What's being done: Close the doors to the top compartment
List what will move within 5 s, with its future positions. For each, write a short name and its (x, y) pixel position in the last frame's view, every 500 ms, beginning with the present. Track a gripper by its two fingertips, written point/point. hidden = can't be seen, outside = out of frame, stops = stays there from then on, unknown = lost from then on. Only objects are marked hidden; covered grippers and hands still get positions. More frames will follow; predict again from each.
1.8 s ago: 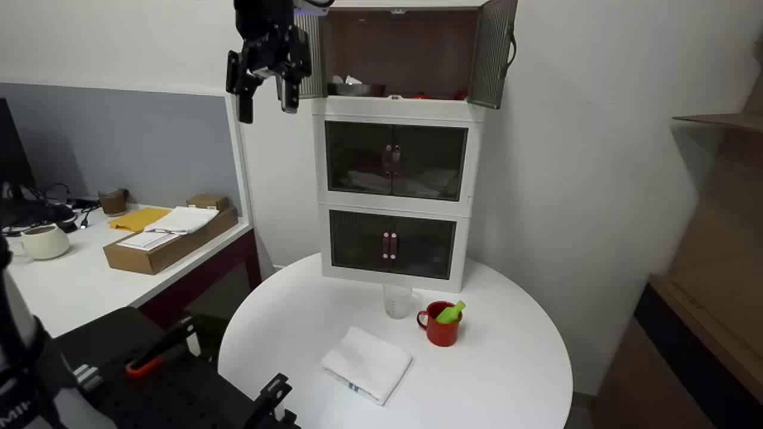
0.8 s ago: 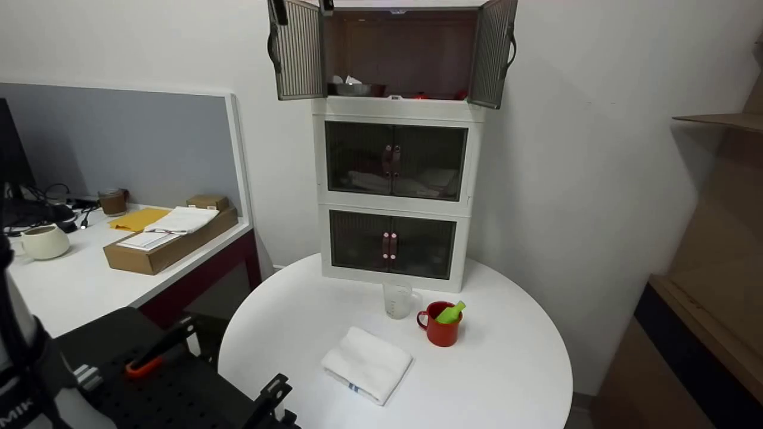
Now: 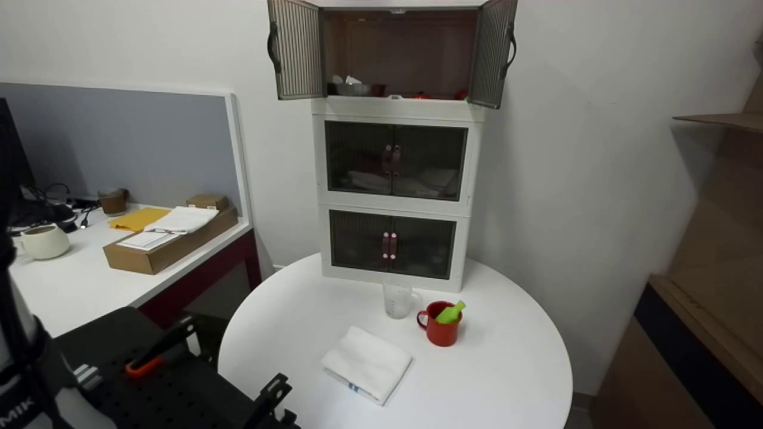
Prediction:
smoky ribbed cabinet door: (297, 50) (298, 50) (307, 50) (316, 50) (326, 51) (336, 51) (346, 52) (352, 53) (356, 53) stops
black gripper: outside outside outside (311, 15)/(342, 2) (318, 20)/(350, 8) (332, 29)/(365, 17) (345, 37)/(381, 27) (357, 44)/(391, 35) (366, 45)/(398, 36) stops

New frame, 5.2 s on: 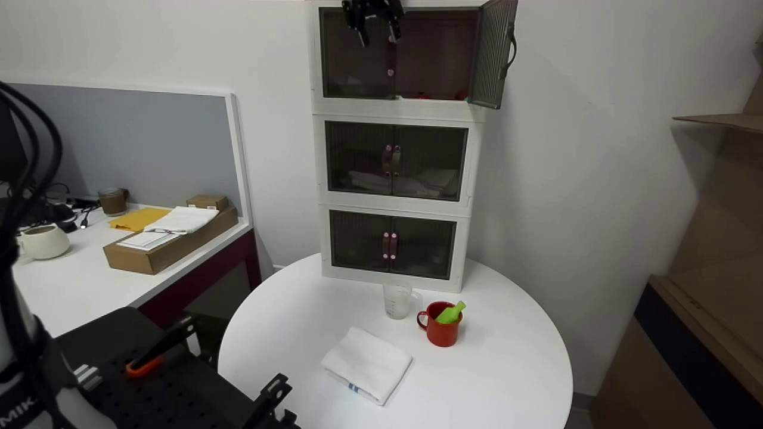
black gripper: (366, 45)/(398, 39) (367, 20)/(408, 2) outside outside outside outside (474, 5)/(517, 0) (463, 17)/(506, 3) (449, 17)/(496, 4) outside outside

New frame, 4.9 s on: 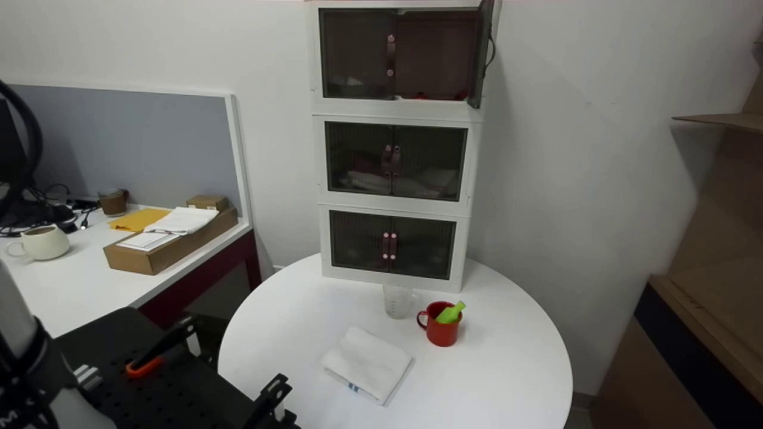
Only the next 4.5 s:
smoky ribbed cabinet door: (480, 54) (480, 54) (479, 54) (474, 54) (451, 53) (439, 53) stops
black gripper: outside outside outside (498, 35)/(553, 7) (451, 35)/(500, 15) (412, 41)/(457, 29) (410, 44)/(450, 39) (414, 45)/(452, 44) (410, 55)/(448, 56) (403, 72)/(442, 77)

